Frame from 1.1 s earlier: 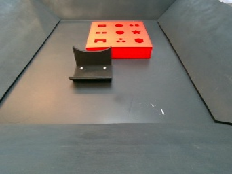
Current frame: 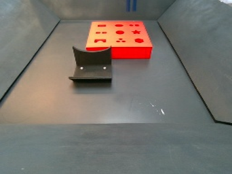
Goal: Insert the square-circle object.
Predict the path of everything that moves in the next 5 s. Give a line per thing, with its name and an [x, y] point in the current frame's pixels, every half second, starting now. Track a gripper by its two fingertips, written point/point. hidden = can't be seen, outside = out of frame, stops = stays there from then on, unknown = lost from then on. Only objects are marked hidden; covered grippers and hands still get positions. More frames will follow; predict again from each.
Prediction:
blue square-circle peg: [132, 0] [133, 1] [135, 6] [136, 9] [136, 12] [136, 14] [136, 16] [136, 19] [135, 20] stops
robot gripper: outside outside outside [130, 4]/[142, 4] [130, 7]/[142, 7] [130, 10]/[142, 9] [130, 13]/[142, 12] [130, 17]/[142, 15] [130, 18]/[141, 16] stops

